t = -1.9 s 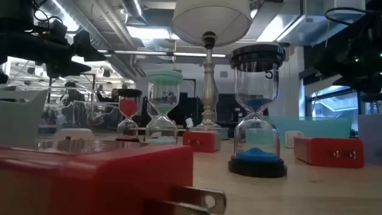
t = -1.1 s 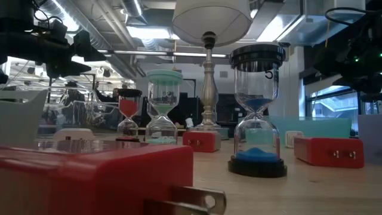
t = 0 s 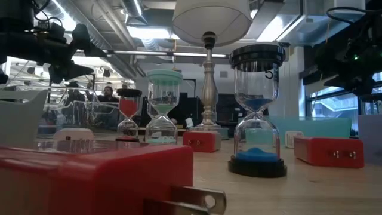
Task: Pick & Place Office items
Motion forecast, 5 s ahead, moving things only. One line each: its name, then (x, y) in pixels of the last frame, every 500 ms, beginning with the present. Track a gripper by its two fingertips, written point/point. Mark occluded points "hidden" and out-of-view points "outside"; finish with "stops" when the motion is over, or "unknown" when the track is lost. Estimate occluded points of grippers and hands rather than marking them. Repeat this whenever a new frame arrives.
robot's left gripper: (94, 71)/(107, 56) (101, 68)/(111, 56) (109, 65)/(113, 47) (100, 69)/(111, 54) (106, 59)/(112, 43) (112, 35)/(100, 13) (112, 36)/(104, 12) (122, 39)/(119, 18) (142, 39)/(145, 24) (148, 43)/(151, 28) (149, 44)/(150, 24)
robot's right gripper: (310, 72)/(323, 83) (304, 75)/(318, 82) (292, 63)/(295, 73) (293, 58)/(292, 71) (292, 63)/(297, 75) (292, 62)/(296, 74) (292, 62)/(296, 74) (292, 55)/(297, 67) (280, 56)/(285, 69) (307, 52)/(304, 73) (296, 42)/(288, 55)

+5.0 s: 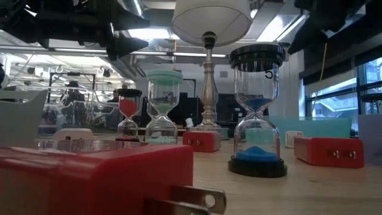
small black-capped hourglass: (372, 124) (372, 124) (372, 124) (372, 124) (372, 124) (372, 124) (372, 124) (365, 118) (332, 84) (296, 74) (293, 101)
robot's right gripper: (296, 42)/(288, 55) (332, 80)/(326, 85) (344, 93)/(341, 95) (358, 102)/(352, 100) (366, 101)/(359, 101) (371, 104)/(364, 103) outside/(375, 113) outside/(378, 113) (349, 84)/(341, 86) (294, 68)/(294, 67) (293, 99)/(294, 97)

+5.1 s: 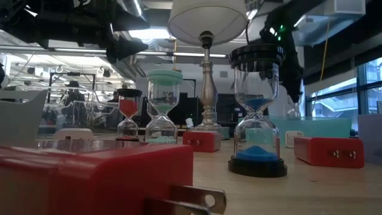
small black-capped hourglass: (294, 107) (299, 118) (300, 125) stops
robot's left gripper: (149, 47)/(151, 27) (147, 57)/(150, 37) (147, 57)/(150, 36) (147, 57)/(150, 37) (147, 57)/(150, 37) (147, 56)/(150, 37) (148, 56)/(150, 36) (146, 56)/(150, 37) (146, 55)/(150, 40) stops
robot's right gripper: (295, 104)/(297, 101) (307, 119)/(310, 117) (299, 120)/(304, 117) (296, 110)/(303, 106) (293, 73)/(303, 74) (300, 71)/(300, 80) (303, 54)/(288, 73) (291, 38)/(284, 64) (293, 82)/(270, 85) (311, 132)/(280, 125) (310, 149)/(282, 139)

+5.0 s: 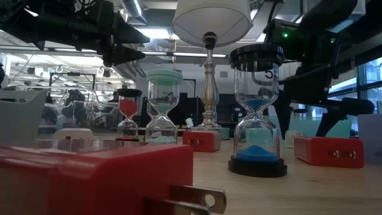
green and white charger: (294, 139) (256, 101) (218, 63) (186, 32) (181, 32) (177, 31) stops
robot's left gripper: (146, 56)/(150, 41) (146, 56)/(150, 40) (147, 43)/(150, 23) (149, 33)/(151, 13) (172, 30)/(174, 28) (176, 20)/(181, 17) (176, 20)/(180, 18) (177, 21)/(179, 18) (178, 28)/(180, 25) stops
robot's right gripper: (310, 149)/(282, 139) (297, 142)/(286, 137) (214, 70)/(215, 68) (178, 43)/(181, 41) (168, 40)/(170, 39) (167, 39)/(168, 39) (170, 32)/(171, 33) stops

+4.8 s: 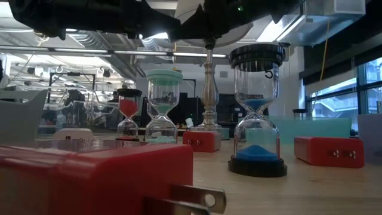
green and white charger: (175, 32) (174, 35) (146, 54) (124, 71) (101, 88) (82, 104) (75, 115) (72, 121) (72, 123) stops
robot's left gripper: (177, 28)/(180, 26) (176, 29)/(179, 27) (145, 49)/(153, 50) (143, 86)/(150, 84) (114, 92)/(120, 91) (85, 104)/(93, 105) (78, 112)/(86, 114) (75, 116)/(84, 119) (75, 116)/(84, 119) (77, 114)/(88, 117) (109, 89)/(119, 88)
robot's right gripper: (170, 32)/(171, 34) (177, 49)/(179, 50) (213, 84)/(215, 80) (214, 80)/(215, 78) (215, 81)/(216, 78) (212, 79)/(214, 77) (207, 74)/(210, 73) (208, 75)/(211, 74) (217, 72)/(222, 68) (219, 72)/(217, 75) (219, 71)/(217, 75)

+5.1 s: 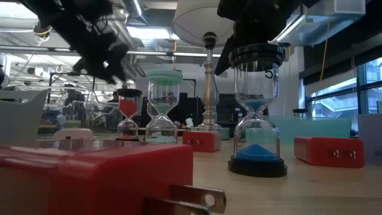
lavender charger: hidden hidden hidden hidden hidden hidden hidden hidden hidden (200, 79) (140, 64)
robot's left gripper: (119, 82)/(128, 80) (147, 42)/(151, 34) (169, 54)/(174, 46) (199, 80)/(204, 75) (210, 112)/(211, 116) (208, 118)/(210, 118) (208, 133)/(209, 135) (205, 135)/(206, 137) (205, 134)/(206, 134) (203, 78)/(206, 74) (140, 65)/(143, 64)
robot's right gripper: (217, 69)/(215, 73) (216, 67)/(214, 72) (216, 68)/(214, 72) (250, 55)/(249, 57) (263, 30)/(262, 35) stops

